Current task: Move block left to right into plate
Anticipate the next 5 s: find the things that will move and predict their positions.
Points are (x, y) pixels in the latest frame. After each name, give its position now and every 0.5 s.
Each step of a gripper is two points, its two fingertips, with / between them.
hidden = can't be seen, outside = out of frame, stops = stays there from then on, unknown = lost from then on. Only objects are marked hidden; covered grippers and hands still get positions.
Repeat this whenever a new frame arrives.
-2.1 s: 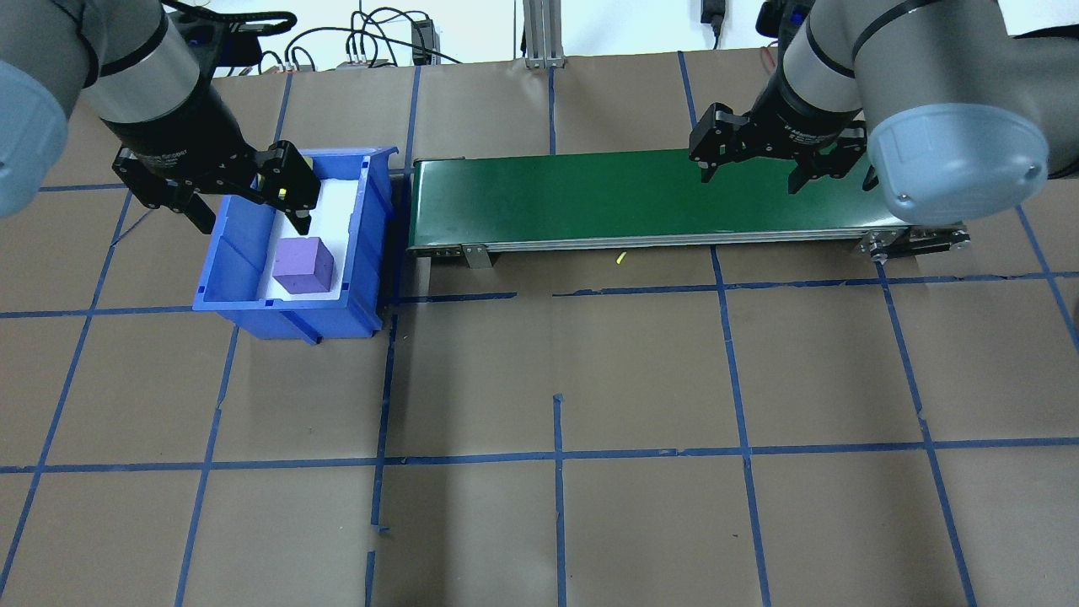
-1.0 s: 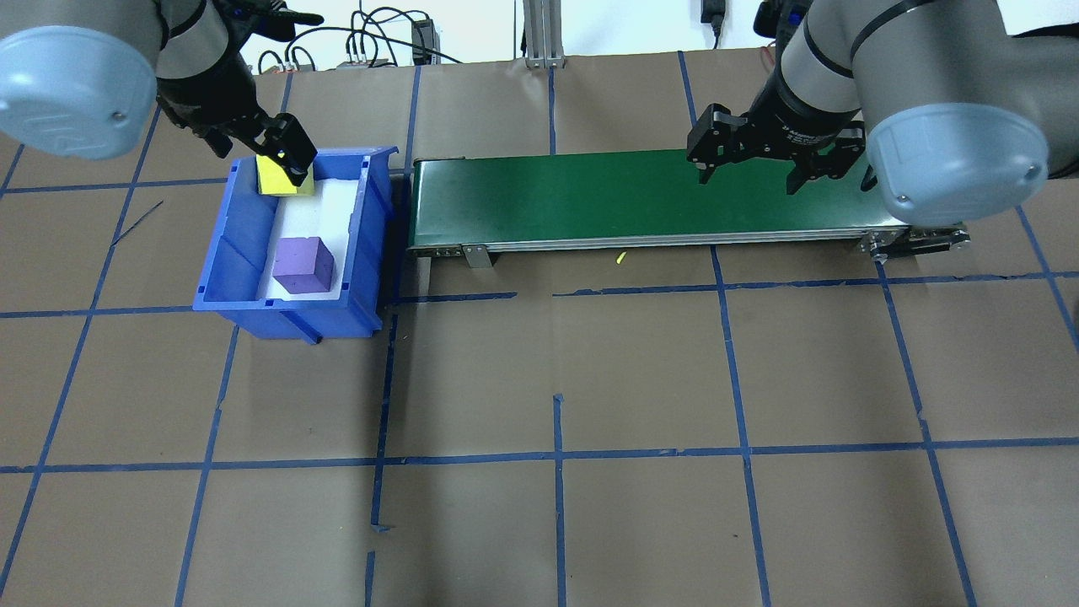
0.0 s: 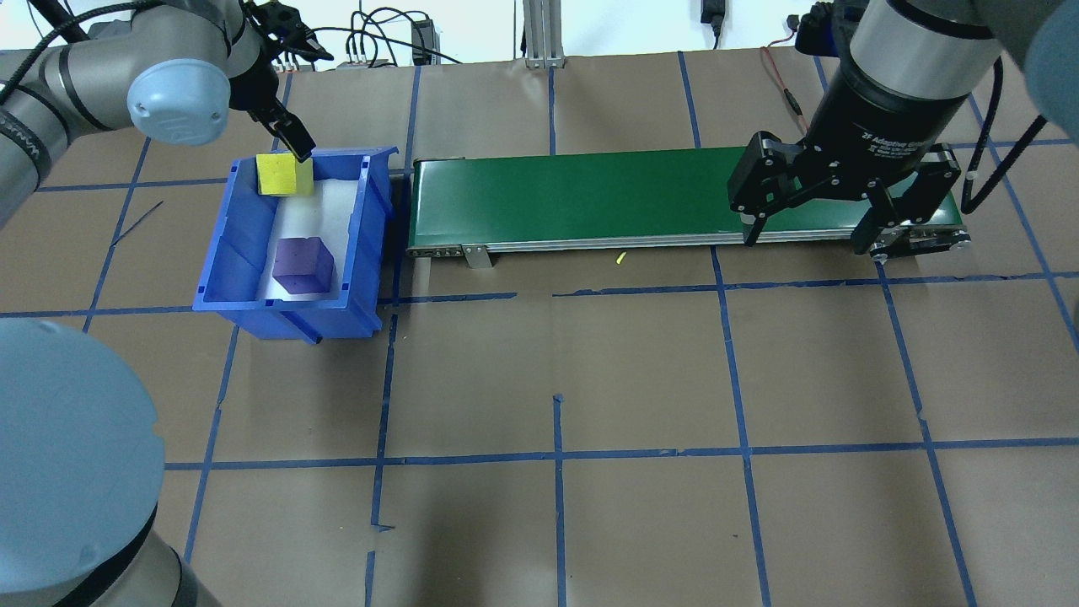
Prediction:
yellow cube: (285, 174) (285, 174) (285, 174) (285, 174) (284, 173) (283, 172) (281, 162) (276, 155) (373, 157) (436, 175) (457, 186)
left gripper: (258, 123)/(305, 158) (275, 144)/(324, 176) (276, 146)/(323, 178) (274, 156)/(312, 185) (273, 155)/(301, 179) (273, 152)/(295, 170) (269, 141)/(291, 158) (264, 130)/(288, 147) (361, 130)/(386, 145) (429, 148)/(454, 163) (449, 163)/(474, 178)
right gripper: (749, 243)/(858, 250) (752, 232)/(861, 240) (760, 209)/(868, 213) stops

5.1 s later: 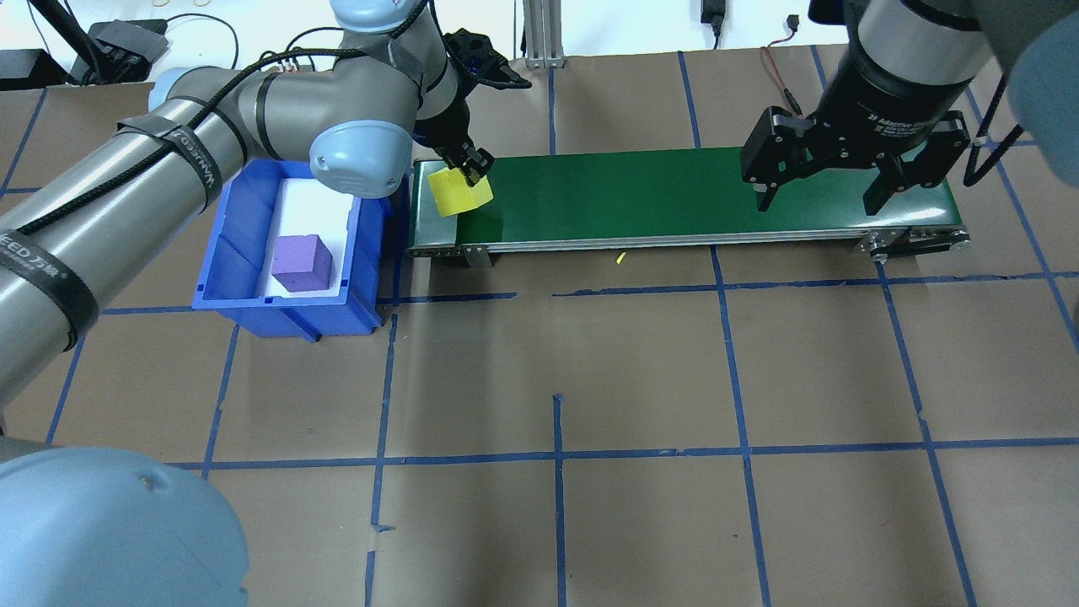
yellow cube: (460, 189) (466, 189) (482, 193) (479, 200) (498, 197) (519, 196) (541, 195) (564, 193) (586, 192) (609, 191) (631, 191)
purple cube: (302, 265) (302, 265) (302, 265) (302, 265) (302, 265) (302, 265) (302, 265) (301, 264) (300, 257) (299, 223) (335, 179)
left gripper: (452, 167)/(477, 182) (455, 167)/(480, 184) (465, 169)/(491, 186) (467, 170)/(497, 189) (414, 149)/(454, 172) (298, 155)/(358, 175) (255, 205)/(319, 214) (262, 246)/(324, 247) (267, 252)/(326, 255) (267, 213)/(320, 222) (303, 165)/(357, 178)
right gripper: (762, 209)/(870, 212) (764, 206)/(873, 209) (769, 202)/(878, 205) (770, 227)/(878, 227) (769, 229)/(877, 229) (769, 229)/(877, 229) (768, 230)/(876, 230) (765, 232)/(873, 232) (768, 233)/(875, 232) (773, 228)/(880, 227) (777, 222)/(885, 222)

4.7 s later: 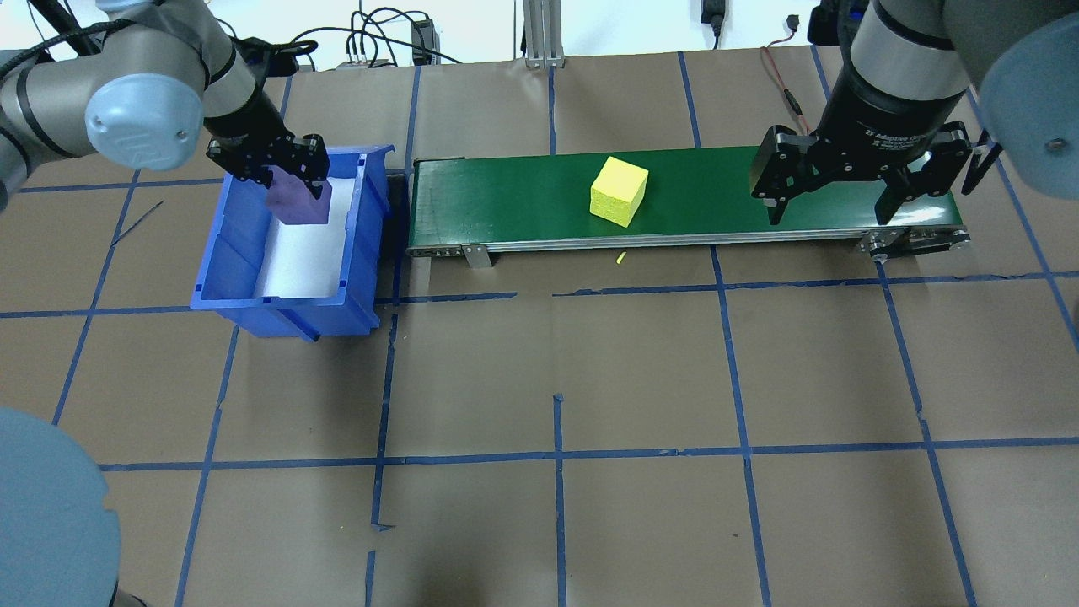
yellow cube: (619, 191) (640, 191) (664, 189) (686, 188) (709, 187) (730, 186) (752, 185) (774, 184) (797, 184) (818, 182) (841, 182)
purple cube: (298, 196) (361, 167) (421, 171) (444, 184) (463, 192) (484, 191) (505, 190) (527, 189) (548, 188) (570, 187) (592, 186)
left gripper: (266, 184)/(319, 194) (329, 152)/(384, 166) (391, 156)/(443, 170) (414, 173)/(467, 181) (408, 182)/(475, 185) (323, 181)/(404, 182) (241, 195)/(335, 196) (220, 206)/(319, 207) (216, 202)/(316, 202) stops
right gripper: (774, 223)/(882, 223) (780, 221)/(888, 221) (783, 221)/(893, 221) (798, 222)/(905, 224) (801, 220)/(909, 220) (801, 216)/(909, 216) (799, 216)/(907, 215) (787, 224)/(887, 224) (786, 182)/(873, 186) (808, 136)/(885, 148) (824, 150)/(890, 167)

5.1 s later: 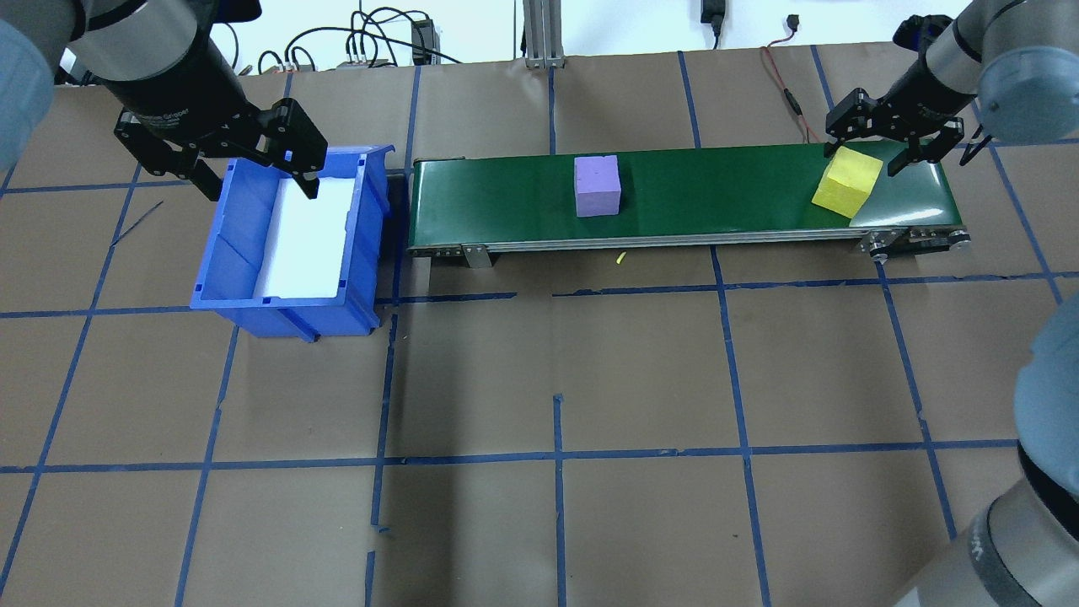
yellow cube: (846, 182) (855, 182) (885, 177) (1021, 203) hidden hidden hidden hidden hidden hidden hidden
purple cube: (597, 185) (618, 184) (640, 184) (662, 184) (685, 182) (707, 182) (730, 180) (752, 179) (775, 179) (797, 177) (820, 177)
right gripper: (828, 155)/(890, 174) (825, 169)/(892, 175) (861, 167)/(922, 163) (992, 198)/(1059, 181) outside outside outside outside outside (964, 157)/(1035, 156) (865, 129)/(925, 135)

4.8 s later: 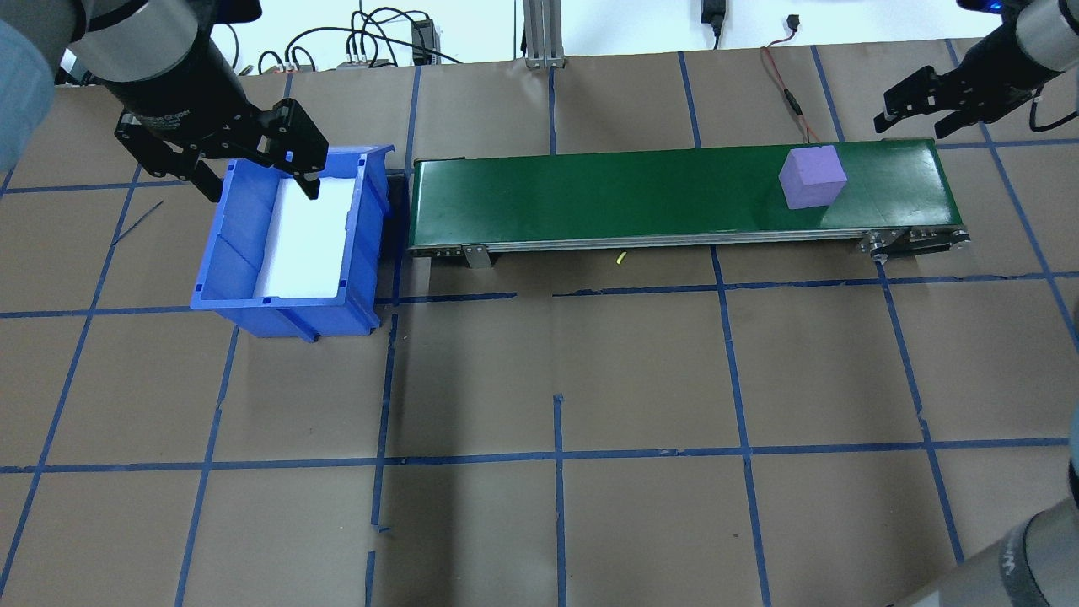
purple cube: (813, 177) (835, 176) (861, 177) (887, 174) (1012, 164) hidden hidden hidden hidden hidden hidden
right gripper: (877, 130)/(939, 135) (839, 127)/(895, 135) (838, 169)/(897, 170) (860, 178)/(923, 167) (982, 169)/(1052, 152) outside outside outside (966, 180)/(1050, 184) (804, 169)/(892, 181) (717, 179)/(811, 190)

